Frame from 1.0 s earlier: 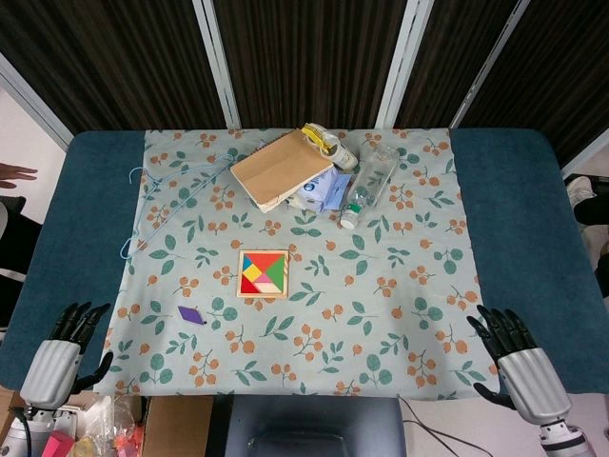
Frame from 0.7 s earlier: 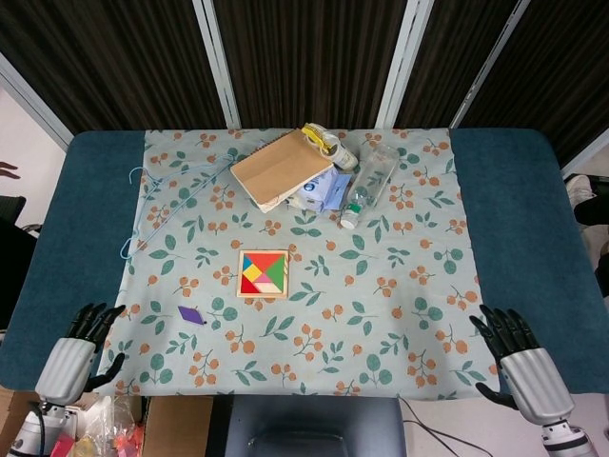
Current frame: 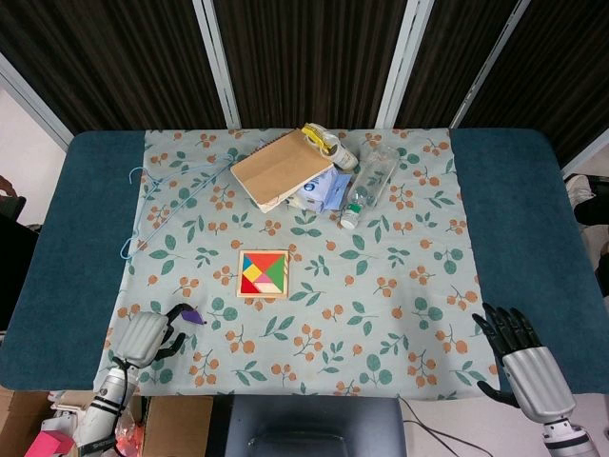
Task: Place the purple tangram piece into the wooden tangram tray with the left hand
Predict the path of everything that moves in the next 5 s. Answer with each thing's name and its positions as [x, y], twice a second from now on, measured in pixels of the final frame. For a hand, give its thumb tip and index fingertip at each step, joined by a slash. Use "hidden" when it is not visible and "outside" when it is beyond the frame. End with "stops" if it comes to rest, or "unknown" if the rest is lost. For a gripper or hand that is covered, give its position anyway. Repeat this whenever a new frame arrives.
purple tangram piece: [191, 315] [191, 315] [191, 315] [191, 314] [198, 307] [223, 294] [254, 287] [269, 285] [271, 287] [267, 287] [266, 288]
left robot hand: [183, 334]/[193, 309] [189, 326]/[197, 308] [187, 323]/[194, 307] [186, 321]/[191, 307] [193, 313]/[196, 300] [218, 301]/[220, 288] [250, 294]/[250, 281] [265, 292]/[265, 280] [266, 293]/[267, 281] [262, 293]/[263, 281] [260, 294]/[262, 280]

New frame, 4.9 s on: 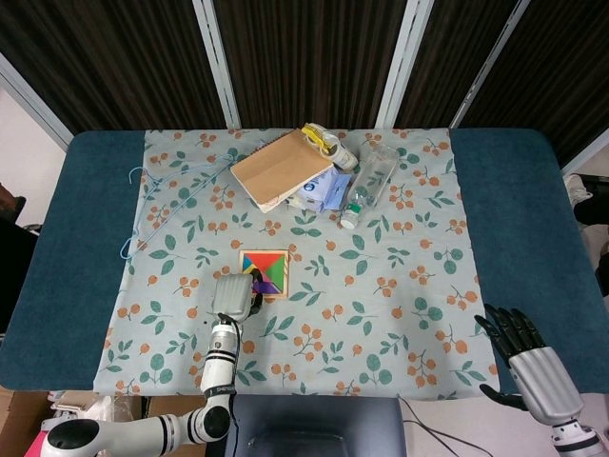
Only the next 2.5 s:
left robot hand: [260, 294]/[262, 282] [260, 293]/[262, 271] [255, 296]/[258, 274] [248, 302]/[251, 282] [249, 304]/[253, 287] [255, 306]/[258, 290]

